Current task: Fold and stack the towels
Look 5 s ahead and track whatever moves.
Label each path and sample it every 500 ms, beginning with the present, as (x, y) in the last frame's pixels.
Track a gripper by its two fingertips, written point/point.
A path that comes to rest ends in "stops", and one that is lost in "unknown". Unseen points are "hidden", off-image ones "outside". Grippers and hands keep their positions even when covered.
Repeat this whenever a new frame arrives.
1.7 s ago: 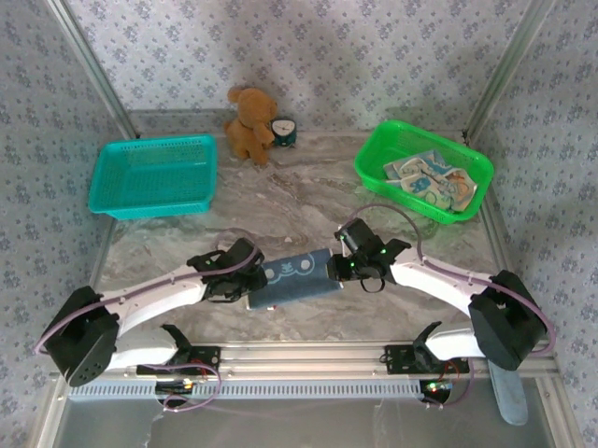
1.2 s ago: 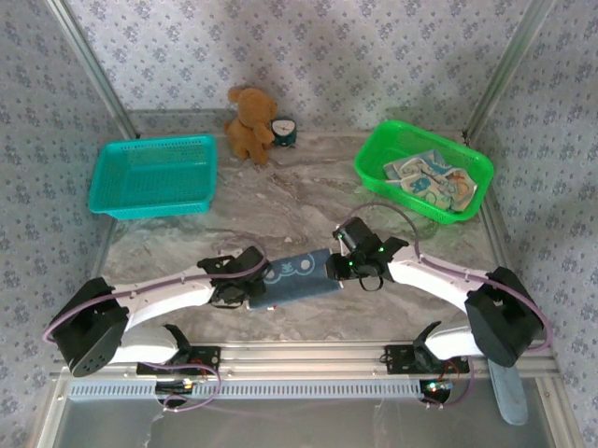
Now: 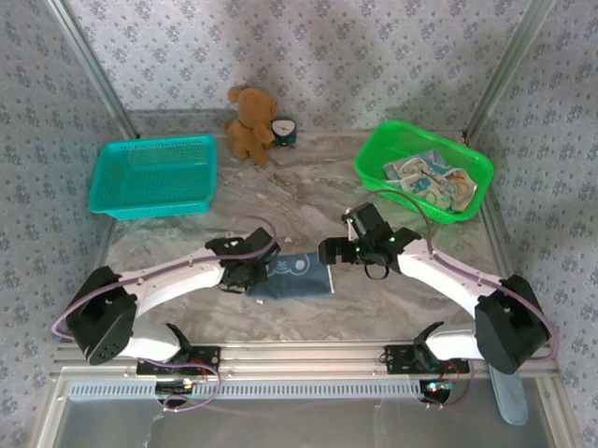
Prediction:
dark blue bear towel: (289, 277) (251, 239) (216, 198) (195, 166) (174, 152) (183, 159) (189, 165) (186, 167) (167, 180) (162, 183) (162, 183)
robot's left gripper: (250, 275)/(251, 275) (231, 225)/(232, 225) (202, 180)/(203, 180) (170, 139)/(171, 139) (151, 128)/(152, 128) (164, 139)/(165, 138) (187, 137)/(188, 137) (166, 144)/(169, 143) (122, 159)/(150, 148) (147, 170)/(163, 164) (166, 180)/(173, 175)
robot's right gripper: (323, 254)/(354, 253) (330, 238)/(361, 238) (325, 218)/(357, 217) (322, 212)/(354, 211) (322, 210)/(354, 210) (325, 211)/(356, 211) (327, 215)/(359, 215) (327, 215)/(359, 215) (322, 215)/(354, 215) stops

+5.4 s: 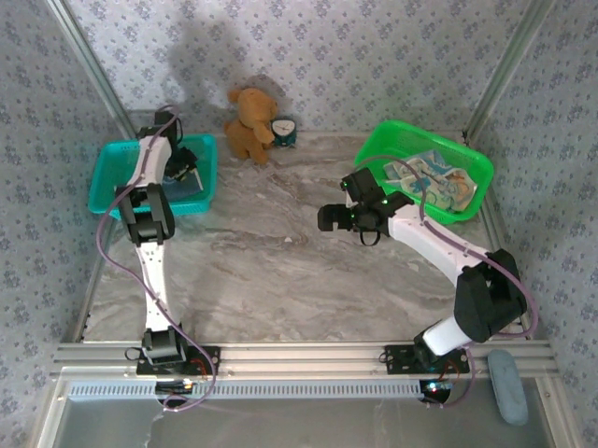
cream and teal bunny towel: (436, 184) (436, 184) (436, 184) (436, 184) (436, 184) (436, 184) (436, 184) (438, 181) (371, 182) (316, 193) (317, 215)
robot's left gripper: (184, 177)/(190, 172) (194, 196)/(198, 193) (188, 192)/(195, 187) (158, 185)/(164, 181) (165, 184)/(172, 179) (156, 169)/(179, 152) (185, 183)/(213, 168) (203, 193)/(231, 179) (206, 195)/(235, 182) (196, 196)/(226, 183) (192, 210)/(223, 198)
robot's right gripper: (325, 221)/(357, 222) (324, 224)/(356, 224) (320, 223)/(351, 223) (321, 223)/(352, 223) (342, 195)/(374, 199) (391, 167)/(420, 177) (405, 174)/(424, 182) (426, 154)/(427, 155) (392, 109)/(393, 109) (334, 148)/(335, 148) (328, 178)/(329, 178)

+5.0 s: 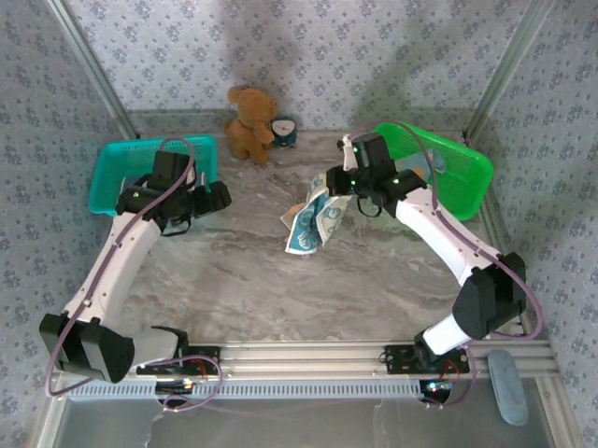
cream and teal bunny towel: (317, 215) (332, 222) (337, 231) (337, 232) (333, 234) (318, 239) (302, 245) (299, 246) (299, 246) (300, 245) (297, 236)
robot's left gripper: (192, 211)/(223, 198) (220, 213)/(243, 205) (267, 224)/(280, 223) (277, 219)/(287, 219) (268, 228)/(268, 228) (237, 264)/(238, 264) (239, 271)/(240, 271) (239, 271)/(240, 271) (239, 271)/(240, 271) (241, 271)/(241, 271) (241, 227)/(241, 227)
robot's right gripper: (329, 178)/(329, 178) (364, 198)/(376, 198) (360, 217)/(379, 218) (354, 236)/(374, 238) (345, 254)/(363, 256) (322, 272)/(338, 272) (319, 277)/(331, 277) (317, 278)/(329, 278) (314, 278)/(326, 278) (321, 282)/(322, 282) (316, 237)/(317, 237)

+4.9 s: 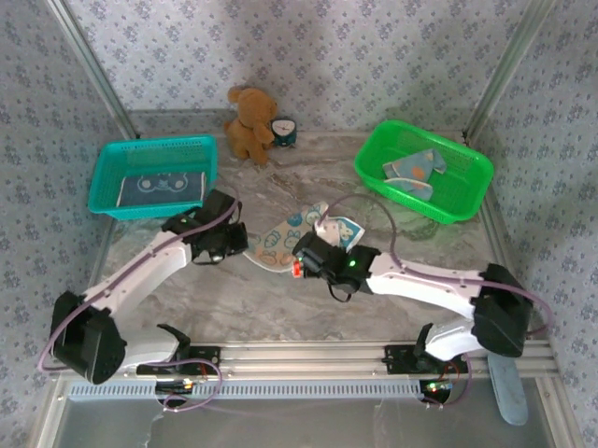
cream and teal bunny towel: (299, 241) (290, 214) (283, 196) (287, 208) (291, 221) (297, 227) (303, 230) (305, 236) (306, 244) (306, 247) (307, 250)
robot's left gripper: (241, 246)/(242, 246) (232, 155)/(232, 154) (231, 116)/(232, 116) (216, 121)/(217, 121) (211, 139)/(212, 138) (248, 148)/(248, 148) (259, 170)/(260, 170) (259, 198)/(259, 197) (260, 228)/(261, 228) (263, 255)/(263, 255) (266, 269)/(267, 269)
robot's right gripper: (317, 256)/(317, 256) (326, 164)/(327, 164) (328, 130)/(329, 130) (322, 132)/(323, 132) (339, 147)/(339, 147) (345, 144)/(345, 144) (341, 162)/(342, 162) (342, 195)/(342, 195) (346, 221)/(346, 221) (349, 249)/(349, 248) (349, 266)/(352, 266)

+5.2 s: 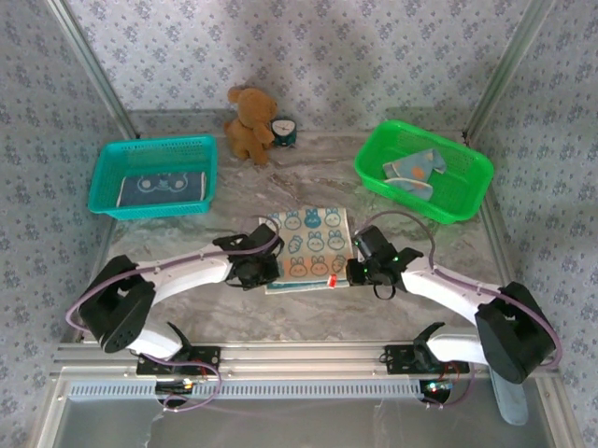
robot's left gripper: (269, 278)/(270, 277) (269, 275)/(270, 275) (266, 258)/(267, 258) (269, 266)/(269, 266) (272, 283)/(275, 282) (265, 273)/(280, 269) (276, 271)/(277, 271) (266, 274)/(267, 274) (262, 228)/(263, 228) (260, 225)/(261, 225) (258, 223)/(259, 223)
robot's right gripper: (350, 273)/(354, 273) (351, 273)/(354, 273) (352, 257)/(355, 257) (353, 260)/(357, 259) (354, 279)/(363, 279) (345, 268)/(358, 267) (338, 261)/(346, 260) (331, 263)/(339, 262) (331, 228)/(333, 228) (337, 219)/(337, 219) (337, 220)/(340, 220)

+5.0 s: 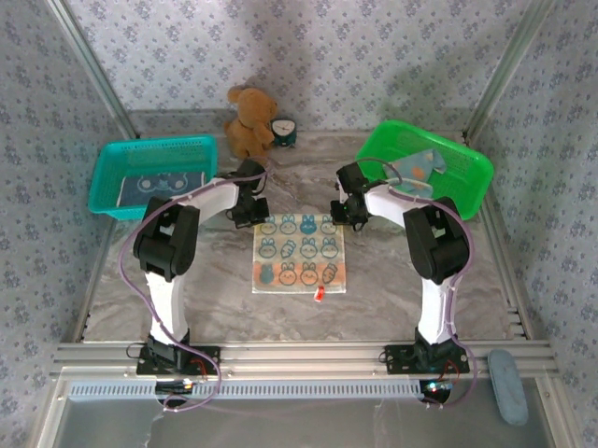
cream and teal bunny towel: (299, 254) (299, 254) (299, 254) (298, 253) (298, 246) (299, 236) (299, 240) (299, 248) stops
robot's left gripper: (258, 223)/(259, 223) (251, 211)/(258, 209) (252, 218)/(260, 216) (253, 218)/(258, 217) (258, 217)/(259, 217) (256, 199)/(256, 199) (251, 216)/(252, 216) (246, 248)/(261, 245) (246, 255)/(256, 252) (253, 253)/(254, 253) (251, 250)/(251, 250)
robot's right gripper: (338, 220)/(340, 220) (334, 212)/(343, 212) (336, 215)/(346, 216) (332, 215)/(341, 216) (336, 215)/(337, 215) (337, 197)/(338, 197) (340, 218)/(340, 218) (338, 246)/(350, 245) (339, 252)/(348, 252) (341, 256)/(342, 256) (342, 247)/(342, 247)

